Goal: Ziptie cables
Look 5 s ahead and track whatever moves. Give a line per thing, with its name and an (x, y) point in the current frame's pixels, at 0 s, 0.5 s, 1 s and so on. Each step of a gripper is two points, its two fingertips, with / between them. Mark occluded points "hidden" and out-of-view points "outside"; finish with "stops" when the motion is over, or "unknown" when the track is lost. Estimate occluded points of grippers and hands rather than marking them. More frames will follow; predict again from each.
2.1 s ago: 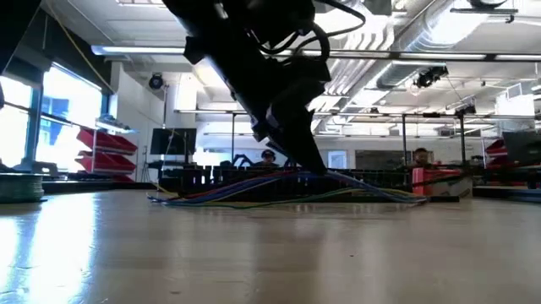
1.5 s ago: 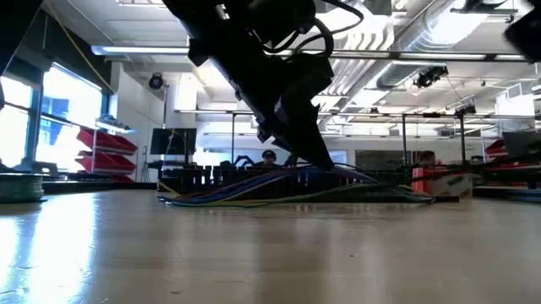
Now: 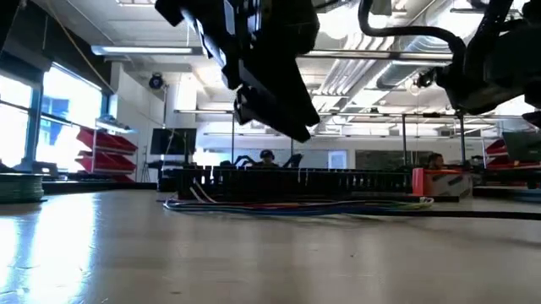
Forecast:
black zip tie: (452, 215) (456, 191) (459, 167) (462, 152) (463, 144) (448, 197) (450, 201) (447, 195) (440, 190) (441, 184) (456, 177)
left gripper: (304, 142)/(317, 123) (309, 163)/(312, 151) (314, 184)/(306, 180) (318, 181)/(309, 179) (322, 162)/(318, 160) (292, 166)/(287, 165) (258, 194)/(251, 191) (258, 200)/(259, 198) (265, 202)/(276, 200) (282, 200)/(292, 199) (316, 194)/(309, 193)

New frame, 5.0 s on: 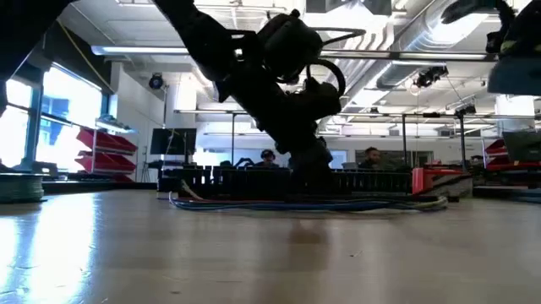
bundle of multicolored wires: (308, 205) (308, 205) (308, 205) (299, 204) (296, 204) (299, 204) (303, 204) (299, 205) (290, 206) (282, 207) (279, 208)
black zip tie: (456, 177) (466, 180) (469, 185) (460, 186) (459, 183) (464, 187) (451, 206) (420, 219) (412, 216) (405, 213) (389, 214)
left gripper: (316, 194)/(309, 193) (345, 165)/(340, 163) (359, 149)/(355, 146) (324, 152)/(321, 150) (267, 180)/(261, 179) (237, 201)/(235, 199) (245, 204)/(251, 199) (245, 205)/(251, 200) (241, 203)/(247, 198) (237, 201)/(243, 197) (237, 191)/(244, 185)
right gripper: outside outside (538, 204)/(539, 203) (519, 215)/(526, 215) (527, 195)/(532, 194) (535, 200)/(539, 199) (520, 228)/(538, 238) (507, 220)/(536, 242) (510, 220)/(531, 234) (513, 220)/(526, 225) (487, 221)/(498, 223)

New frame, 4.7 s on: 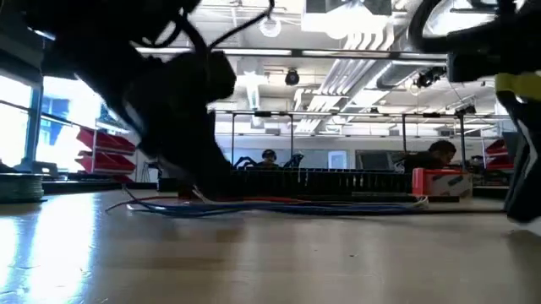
bundle of multicolored wires: (279, 208) (278, 208) (278, 208) (277, 208) (275, 207) (268, 207) (270, 205) (273, 203) (274, 203) stops
black zip tie: (402, 212) (380, 216) (359, 220) (356, 209) (355, 201) (340, 191) (361, 186) (381, 182) (418, 178) (414, 201) (397, 195)
left gripper: (236, 200)/(242, 196) (238, 184)/(245, 178) (240, 168)/(249, 159) (231, 166)/(239, 155) (236, 202)/(244, 195) (251, 161)/(255, 154) (283, 175)/(272, 171) (315, 188)/(289, 187) (336, 187)/(303, 190) (309, 92)/(305, 88) (255, 174)/(251, 172)
right gripper: (514, 220)/(524, 222) (470, 222)/(480, 224) (425, 223)/(436, 225) (435, 201)/(453, 201) (436, 194)/(450, 194) (406, 187)/(416, 187) (431, 177)/(440, 177) (456, 167)/(464, 167) (501, 153)/(511, 153) (529, 180)/(538, 180) (497, 181)/(512, 182)

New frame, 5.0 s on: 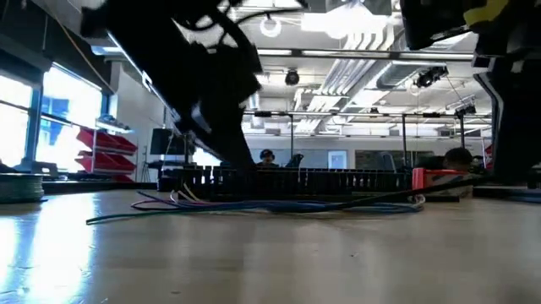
black zip tie: (397, 195) (398, 194) (399, 194) (398, 193) (397, 191) (396, 190) (402, 190) (426, 193) (443, 190) (441, 183) (447, 198)
left gripper: (255, 174)/(251, 172) (267, 176)/(262, 174) (278, 178)/(273, 176) (273, 181)/(268, 180) (257, 185)/(252, 184) (241, 188)/(236, 187) (255, 200)/(244, 198) (301, 200)/(279, 198) (317, 200)/(297, 198) (319, 200)/(300, 198) (337, 188)/(314, 188)
right gripper: (497, 181)/(512, 182) (502, 180)/(518, 181) (508, 179)/(524, 181) (508, 178)/(524, 180) (506, 177)/(522, 179) (503, 177)/(519, 177) (508, 176)/(524, 178) (524, 176)/(536, 177) (534, 166)/(538, 166) (516, 164)/(528, 165) (526, 192)/(534, 193)

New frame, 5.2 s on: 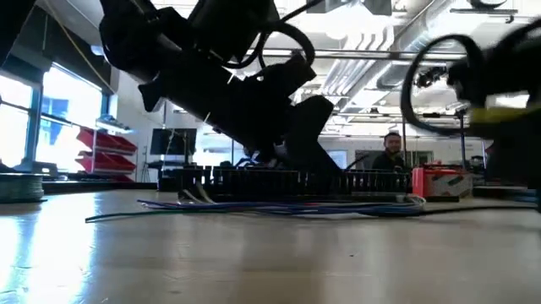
black zip tie: (452, 210) (440, 214) (435, 214) (433, 213) (432, 213) (431, 213) (431, 213) (431, 213) (431, 213) (434, 205) (433, 205)
left gripper: (348, 180)/(323, 182) (329, 176)/(312, 179) (339, 194)/(325, 195) (335, 197)/(321, 197) (331, 199)/(317, 199) (330, 199)/(316, 199) (330, 199)/(316, 199) (332, 177)/(322, 175) (334, 140)/(332, 135) (319, 146)/(317, 142) (298, 195)/(293, 193)
right gripper: (538, 211)/(539, 211) outside outside outside (526, 221)/(537, 223) outside outside outside outside (524, 217)/(533, 222) outside

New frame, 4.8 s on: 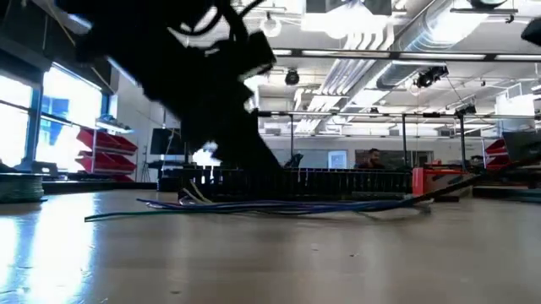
black zip tie: (440, 193) (423, 224) (343, 216) (304, 213) (292, 214) (292, 214) (292, 214) (293, 214) (300, 214) (307, 215) (303, 215)
left gripper: (293, 187)/(287, 187) (306, 207)/(302, 203) (261, 142)/(263, 137) (232, 110)/(236, 102) (213, 100)/(219, 92) (201, 133)/(209, 126) (219, 152)/(226, 145) (246, 188)/(235, 187) (263, 189)/(245, 189) (280, 191)/(256, 190) (294, 160)/(279, 161)
right gripper: outside (522, 205)/(538, 210) (415, 207)/(427, 208) (374, 190)/(386, 190) (376, 155)/(391, 156) (348, 111)/(358, 127) (321, 173)/(331, 187) (321, 103)/(337, 118) (347, 80)/(361, 98) (373, 57)/(384, 78) (373, 73)/(383, 86)

